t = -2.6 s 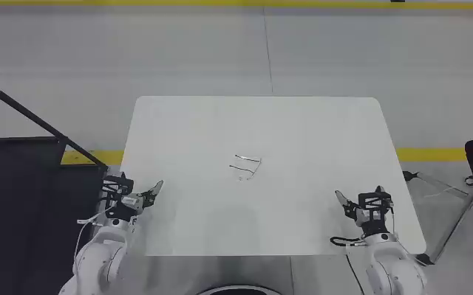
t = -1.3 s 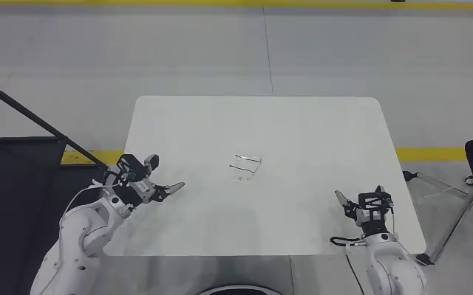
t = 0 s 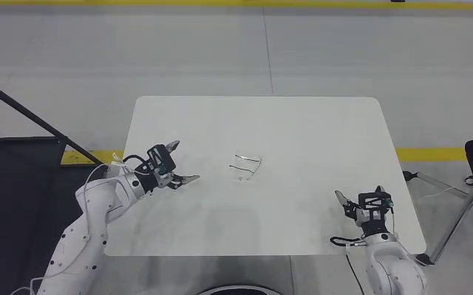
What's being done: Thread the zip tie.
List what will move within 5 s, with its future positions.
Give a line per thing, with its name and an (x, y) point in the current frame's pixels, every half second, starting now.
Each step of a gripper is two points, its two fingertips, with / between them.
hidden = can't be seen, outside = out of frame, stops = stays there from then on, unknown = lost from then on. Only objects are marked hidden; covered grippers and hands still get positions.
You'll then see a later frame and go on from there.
robot's left gripper: (176, 139)/(199, 179) (180, 141)/(199, 184) (182, 133)/(200, 175) (206, 137)/(209, 175) (207, 136)/(210, 174) (219, 136)/(211, 163) (232, 140)/(219, 163) (237, 141)/(222, 160) (242, 145)/(227, 157) (244, 148)/(230, 158) (245, 150)/(232, 158)

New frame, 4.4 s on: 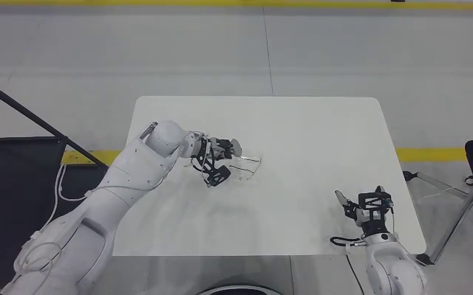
robot's left gripper: (244, 148)/(229, 158) (245, 149)/(232, 158) (244, 151)/(234, 157) (243, 152)/(236, 156) (242, 153)/(235, 158) (241, 154)/(236, 157) (243, 154)/(236, 158) (243, 155)/(237, 159) (244, 156)/(237, 160) (243, 157)/(239, 159) (241, 154)/(240, 154)

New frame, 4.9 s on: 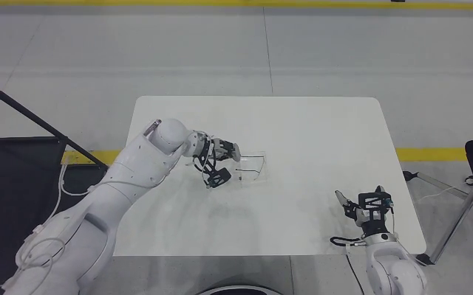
black zip tie: (251, 156) (246, 156) (241, 156) (240, 156) (242, 167) (246, 175) (248, 179) (249, 181) stops
robot's left gripper: (241, 155)/(241, 156) (235, 154)/(235, 155) (230, 158)/(230, 158) (228, 156)/(228, 156) (231, 169)/(231, 169) (234, 173)/(233, 173) (236, 179)/(236, 179) stops
robot's right gripper: (334, 192)/(381, 188) (334, 192)/(381, 188) (334, 192)/(381, 188) (295, 200)/(330, 181) (280, 206)/(300, 180) (270, 206)/(289, 180) (254, 196)/(267, 179) (253, 187)/(260, 178) (255, 183)/(257, 181) stops

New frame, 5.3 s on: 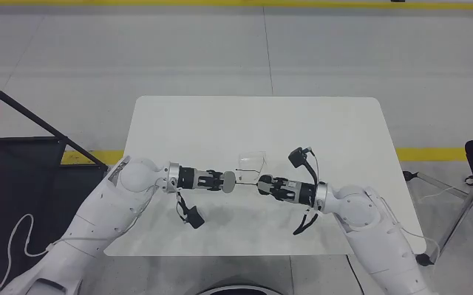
black zip tie: (251, 184) (258, 173) (261, 169) (264, 165) (266, 161) (266, 160) (265, 159) (266, 157) (266, 156) (265, 157) (263, 159)
robot's left gripper: (237, 183)/(236, 182) (233, 166)/(231, 163) (238, 170)/(239, 167) (241, 170)/(241, 163) (252, 164)/(252, 153) (253, 171)/(252, 156) (260, 165)/(258, 155) (263, 165)/(262, 157) (266, 170)/(265, 161) (264, 163)/(264, 157) (266, 161)/(266, 157)
robot's right gripper: (256, 183)/(256, 183) (266, 174)/(266, 174) (277, 173)/(277, 172) (275, 168)/(275, 168) (274, 165)/(274, 165) (274, 165)/(274, 164) (274, 164)/(274, 164) (274, 161)/(274, 161) (275, 160)/(275, 160) (273, 161)/(273, 161) (271, 163)/(271, 163)

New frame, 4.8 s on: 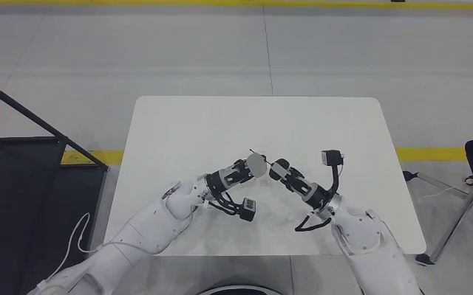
black zip tie: (264, 159) (263, 159) (262, 159) (262, 159) (265, 157) (268, 158) (270, 160) (273, 164) (272, 168) (269, 172) (267, 174)
robot's left gripper: (266, 162)/(265, 156) (267, 160)/(267, 157) (266, 158)/(266, 155) (266, 156)/(266, 156) (261, 161)/(262, 152) (242, 175)/(247, 155) (210, 160)/(237, 164) (192, 143)/(229, 163) (200, 127)/(239, 178) (218, 134)/(233, 186) (232, 148)/(226, 188)
robot's right gripper: (272, 163)/(272, 163) (271, 163)/(271, 163) (271, 163)/(271, 163) (271, 163)/(271, 163) (273, 161)/(273, 161) (277, 162)/(277, 162) (284, 167)/(284, 167) (285, 170)/(285, 170) (281, 176)/(281, 176) (278, 179)/(278, 179) (276, 181)/(276, 181)

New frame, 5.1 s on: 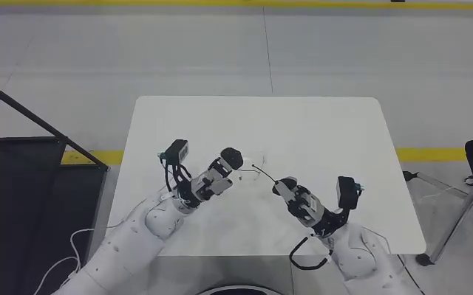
black zip tie: (267, 175) (263, 176) (261, 176) (260, 176) (259, 176) (259, 176) (256, 172) (242, 162) (220, 148) (217, 151) (208, 145)
robot's left gripper: (237, 150)/(228, 184) (252, 162)/(244, 189) (256, 166)/(255, 185) (257, 165)/(257, 177) (259, 167)/(259, 176) (259, 171)/(259, 172) (258, 170)/(258, 171) (227, 145)/(227, 146) (213, 141)/(213, 141) (213, 144)/(214, 144) (204, 139)/(205, 139)
robot's right gripper: (276, 182)/(276, 181) (272, 182)/(272, 182) (270, 182)/(270, 182) (268, 182)/(268, 182) (267, 182)/(267, 182) (266, 181)/(266, 181) (265, 188)/(269, 174) (266, 209)/(286, 167) (258, 212)/(282, 169) (218, 219)/(241, 174) (220, 214)/(241, 172)

